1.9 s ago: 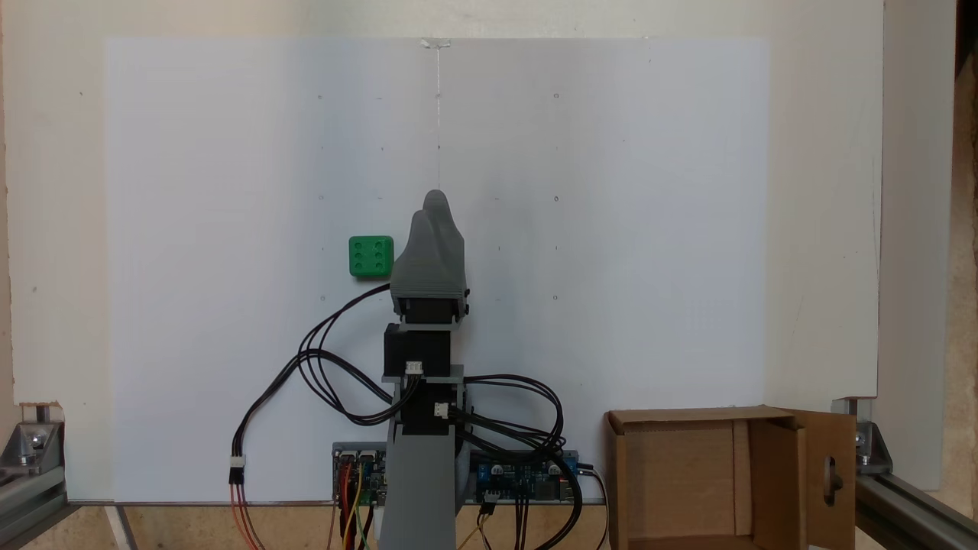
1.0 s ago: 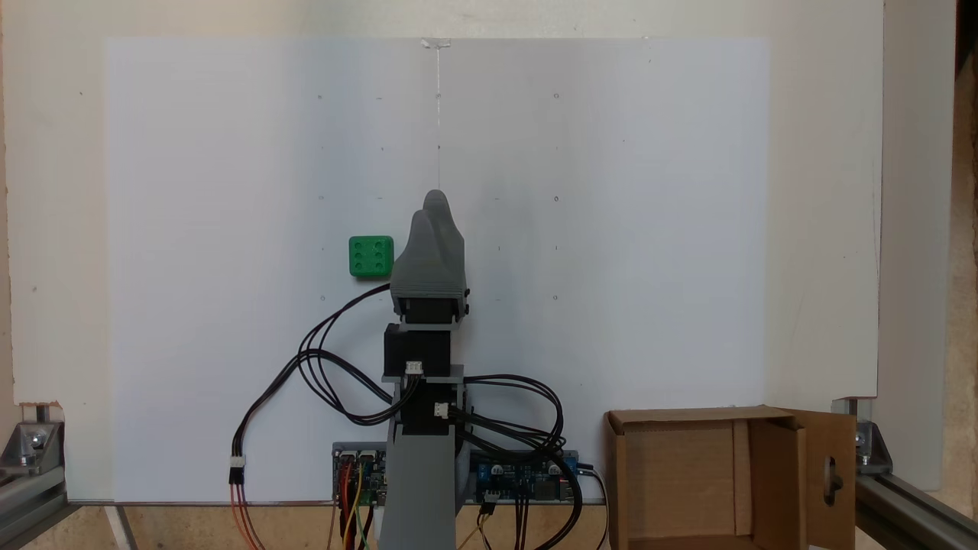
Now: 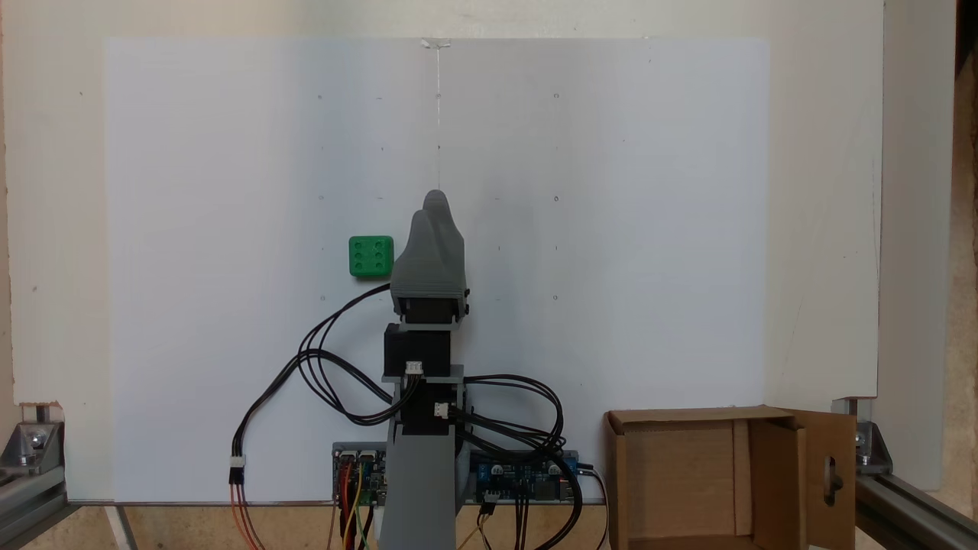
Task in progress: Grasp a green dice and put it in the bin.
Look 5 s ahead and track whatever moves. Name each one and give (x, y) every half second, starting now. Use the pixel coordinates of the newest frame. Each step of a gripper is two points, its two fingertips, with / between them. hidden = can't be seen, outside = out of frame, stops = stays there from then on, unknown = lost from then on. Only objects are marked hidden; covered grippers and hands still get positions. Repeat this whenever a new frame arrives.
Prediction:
gripper: (423, 225)/(431, 211) (427, 205)/(434, 201) (440, 162)/(444, 199) (441, 165)/(435, 220) (402, 230)/(395, 297) (382, 229)/(373, 296) (374, 212)/(365, 279) (373, 206)/(365, 271) (385, 218)/(375, 279) (375, 213)/(366, 272) (378, 214)/(369, 272)

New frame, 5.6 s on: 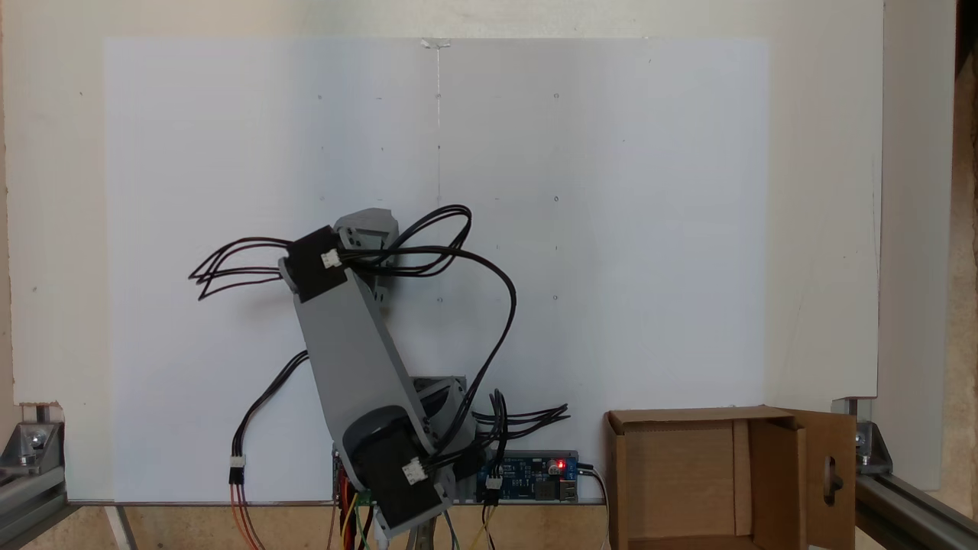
green dice: (371, 257) (371, 257) (372, 257) hidden hidden (559, 266) (654, 434) (683, 483) (710, 473) (698, 478) (698, 478)
gripper: (379, 214)/(370, 269) (375, 213)/(368, 266) (377, 214)/(369, 265) (376, 235)/(371, 262) (412, 203)/(399, 232) (595, 238)/(566, 260) (698, 411)/(661, 416) (726, 485)/(693, 486) (770, 492)/(703, 491) (773, 258)/(698, 288) (513, 101)/(494, 165)

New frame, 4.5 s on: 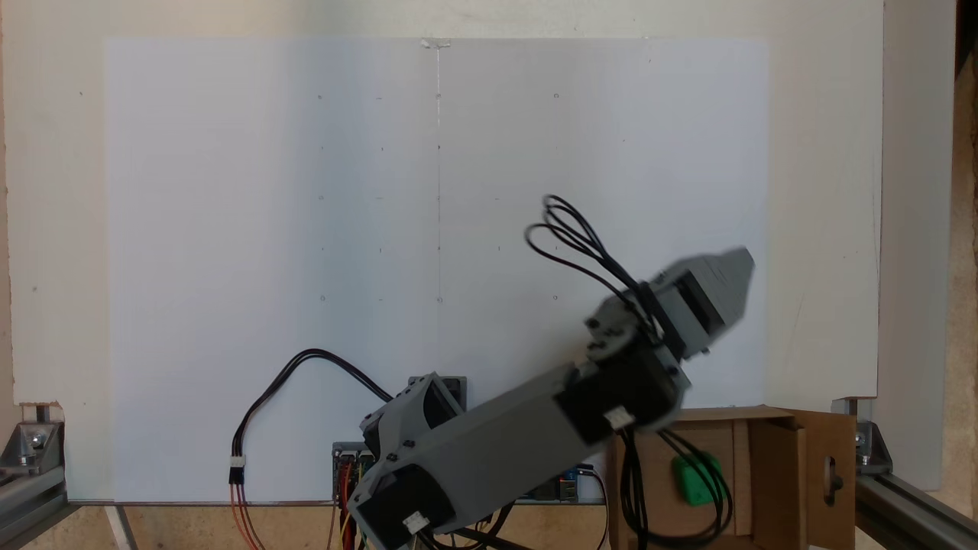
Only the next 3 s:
gripper: (773, 258)/(698, 288) (513, 101)/(494, 165) (448, 122)/(445, 164) (439, 139)/(439, 158) (437, 176)/(438, 178) (438, 200)/(439, 203) (438, 211)/(439, 209)

